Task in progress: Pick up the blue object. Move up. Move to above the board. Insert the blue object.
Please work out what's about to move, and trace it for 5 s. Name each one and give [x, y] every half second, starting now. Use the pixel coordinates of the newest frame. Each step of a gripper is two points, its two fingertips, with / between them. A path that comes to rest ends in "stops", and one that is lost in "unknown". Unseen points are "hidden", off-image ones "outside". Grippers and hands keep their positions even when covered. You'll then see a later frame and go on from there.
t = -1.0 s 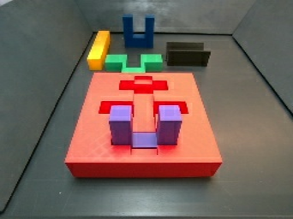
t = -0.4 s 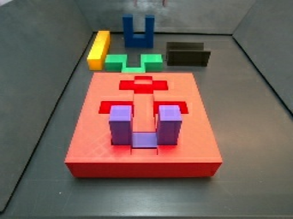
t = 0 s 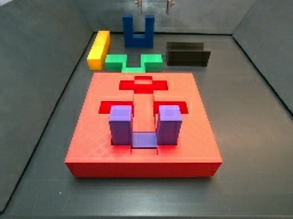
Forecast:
gripper: [167, 13]/[141, 12] [165, 14]/[140, 14] [165, 21]/[140, 20] [165, 24]/[140, 24] [158, 24]/[147, 24] [155, 24]/[144, 24] [154, 25]/[143, 25] [155, 21]/[143, 21] outside outside outside

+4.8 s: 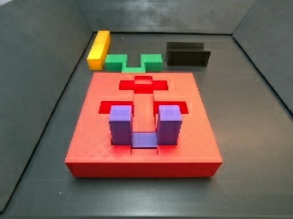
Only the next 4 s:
blue U-shaped block: hidden hidden hidden hidden [145, 21] [150, 47] [148, 58] [145, 61] [144, 66]
gripper: outside outside outside outside [182, 7]/[158, 6] [179, 42]/[159, 41] [178, 48]/[158, 47] [173, 52]/[154, 51] [172, 56]/[153, 56]

